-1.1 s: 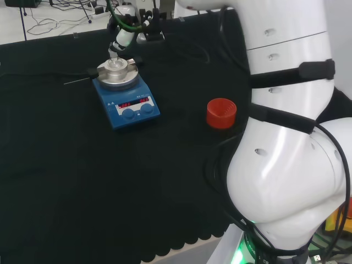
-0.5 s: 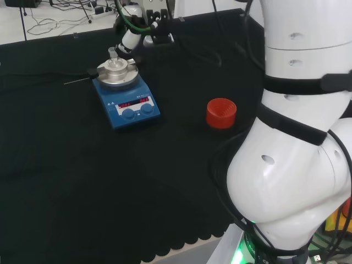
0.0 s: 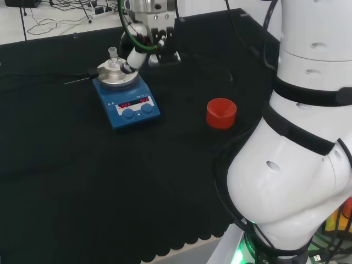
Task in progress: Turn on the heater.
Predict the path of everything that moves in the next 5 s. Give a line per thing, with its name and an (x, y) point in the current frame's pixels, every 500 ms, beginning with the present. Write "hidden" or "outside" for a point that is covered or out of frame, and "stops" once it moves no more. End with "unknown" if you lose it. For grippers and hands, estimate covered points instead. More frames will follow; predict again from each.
robot's hand: (125, 60) (131, 83) (140, 98) (143, 99) (138, 105) (142, 110) (142, 112) (144, 114) stops

